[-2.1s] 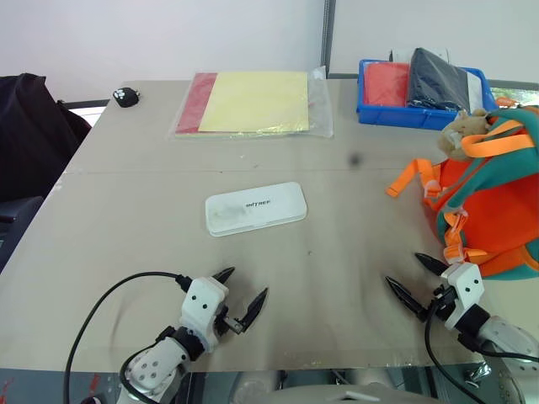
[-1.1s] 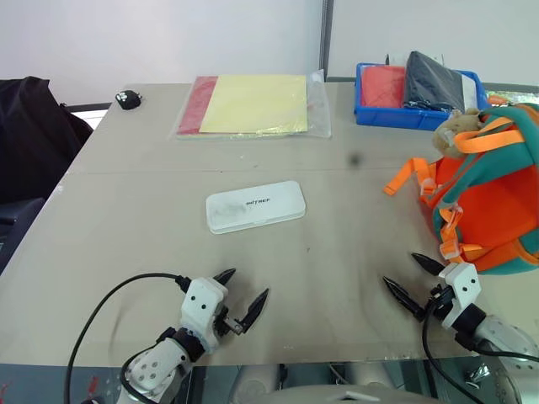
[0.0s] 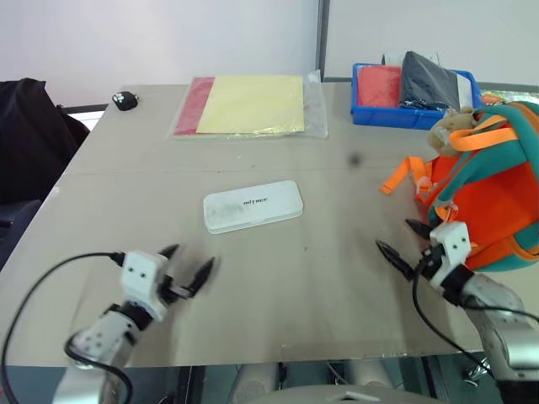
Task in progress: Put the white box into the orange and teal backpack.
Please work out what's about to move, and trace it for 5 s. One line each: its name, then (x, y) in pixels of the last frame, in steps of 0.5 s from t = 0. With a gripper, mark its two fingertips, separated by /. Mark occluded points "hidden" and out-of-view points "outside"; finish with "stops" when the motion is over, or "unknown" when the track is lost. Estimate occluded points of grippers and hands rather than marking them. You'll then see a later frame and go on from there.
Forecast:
white plastic box: (255, 208) (255, 208) (272, 218) (300, 231) (306, 232) (310, 231) (313, 230) (312, 237) (308, 240) (307, 241) (305, 244)
orange and teal backpack: (495, 190) (495, 190) (495, 190) (495, 190) (495, 190) (495, 190) (495, 190) (489, 186) (483, 181) stops
tan plush zipper charm: (461, 135) (461, 135) (461, 135) (461, 135) (461, 135) (461, 135) (461, 135) (451, 131) (442, 127) stops
left gripper: (179, 244)/(215, 257) (182, 202)/(203, 206) (219, 206)/(224, 211) (251, 212)/(253, 215) (255, 218)/(257, 221) (257, 225)/(259, 226) (259, 231)/(261, 232) (259, 242)/(261, 243) (256, 246)/(258, 247) (254, 247)/(256, 249) (250, 254)/(252, 255)
right gripper: (376, 241)/(404, 220) (341, 193)/(353, 186) (346, 209)/(349, 205) (354, 226)/(357, 223) (355, 230)/(357, 226) (358, 231)/(361, 228) (361, 232)/(364, 229) (358, 232)/(361, 229) (355, 232)/(358, 229) stops

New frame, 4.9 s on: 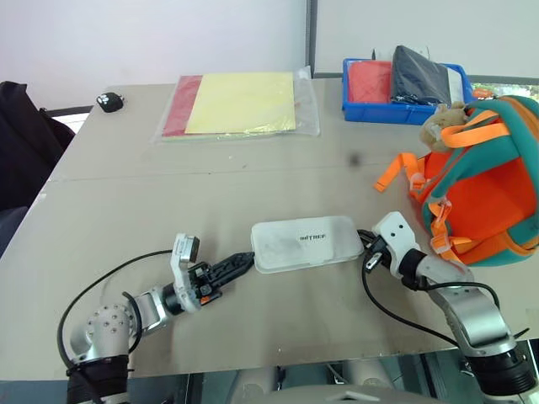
white plastic box: (307, 244) (298, 246) (298, 246) (298, 246) (297, 242) (278, 209) (261, 172) (248, 152) (236, 155) (227, 158) (229, 168)
orange and teal backpack: (483, 181) (483, 181) (488, 184) (488, 184) (488, 184) (487, 182) (485, 179) (481, 176) (471, 172) (428, 174) (398, 193)
tan plush zipper charm: (442, 127) (442, 127) (451, 129) (451, 129) (451, 129) (449, 127) (445, 125) (439, 124) (420, 128) (356, 158) (324, 199)
left gripper: (253, 253)/(255, 255) (237, 257)/(241, 255) (248, 248)/(253, 244) (258, 248)/(263, 243) (265, 249)/(271, 245) (244, 216)/(250, 216) (220, 177)/(226, 181) (206, 154)/(213, 161) (198, 158)/(206, 165) (192, 161)/(199, 168) (191, 172)/(198, 179)
right gripper: (355, 233)/(358, 230) (348, 240)/(350, 237) (348, 239)/(350, 236) (348, 238)/(350, 234) (349, 235)/(351, 232) (367, 223)/(383, 219) (403, 204)/(442, 201) (420, 174)/(464, 173) (390, 165)/(410, 165) (353, 198)/(364, 197) (368, 241)/(379, 238)

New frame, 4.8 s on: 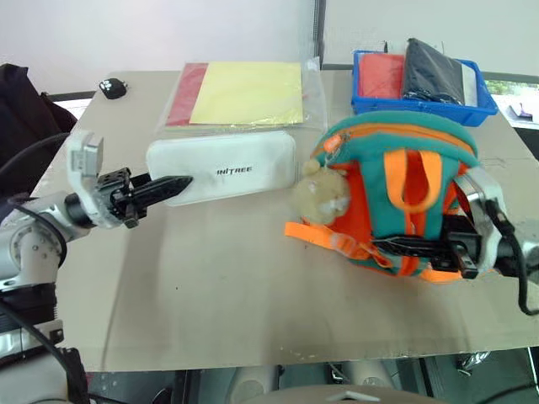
white plastic box: (222, 167) (239, 169) (274, 177) (309, 179) hidden hidden hidden hidden hidden hidden hidden
orange and teal backpack: (398, 192) (398, 195) (408, 194) (404, 196) (400, 194) (398, 193) (393, 189) (390, 187) (388, 187) (384, 189) (378, 189)
tan plush zipper charm: (321, 194) (329, 208) (327, 206) (311, 208) (310, 207) (314, 205) (306, 196) (299, 183) (294, 173) (284, 181) (273, 199)
left gripper: (185, 171)/(193, 178) (199, 173)/(206, 181) (238, 178)/(243, 189) (274, 178)/(277, 192) (320, 173)/(320, 191) (362, 156)/(364, 187) (305, 127)/(311, 154) (290, 138)/(303, 168) (288, 156)/(305, 186) (276, 175)/(284, 185) (264, 198)/(270, 203)
right gripper: (371, 242)/(382, 238) (364, 239)/(374, 237) (355, 237)/(366, 234) (349, 237)/(359, 234) (343, 234)/(353, 232) (338, 231)/(348, 230) (340, 226)/(350, 224) (339, 224)/(350, 222) (338, 223)/(348, 221) stops

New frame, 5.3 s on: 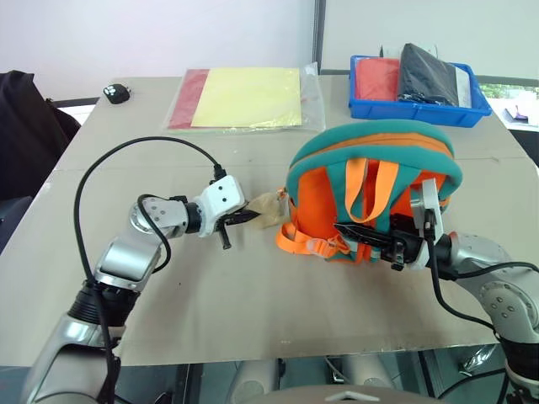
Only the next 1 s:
orange and teal backpack: (374, 189) (379, 189) (388, 191)
tan plush zipper charm: (266, 210) (273, 205) (282, 204)
left gripper: (257, 211)/(261, 214) (237, 192)/(255, 221) (232, 241)/(250, 269)
right gripper: (334, 225)/(344, 223) (336, 226)/(346, 224) (420, 268)/(437, 237)

